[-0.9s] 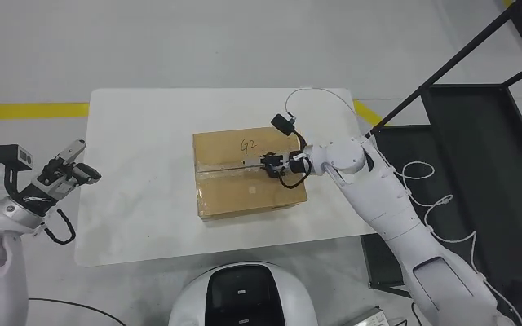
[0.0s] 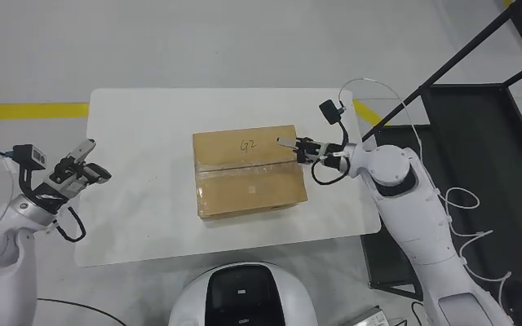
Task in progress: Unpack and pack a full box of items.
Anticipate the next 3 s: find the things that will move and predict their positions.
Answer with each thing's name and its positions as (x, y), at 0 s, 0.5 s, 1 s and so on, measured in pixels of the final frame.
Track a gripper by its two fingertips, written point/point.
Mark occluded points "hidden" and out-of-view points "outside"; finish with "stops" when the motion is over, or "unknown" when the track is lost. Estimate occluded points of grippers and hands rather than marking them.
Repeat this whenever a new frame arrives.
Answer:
robot's left gripper: (107, 165)/(90, 141) (96, 166)/(79, 141) (92, 169)/(75, 144) (94, 171)/(78, 146) (108, 170)/(90, 146) stops
robot's right gripper: (278, 139)/(298, 151) (211, 150)/(231, 155) (182, 162)/(204, 166) (178, 160)/(203, 168) (208, 155)/(233, 164) (246, 153)/(269, 166) (295, 138)/(313, 157)

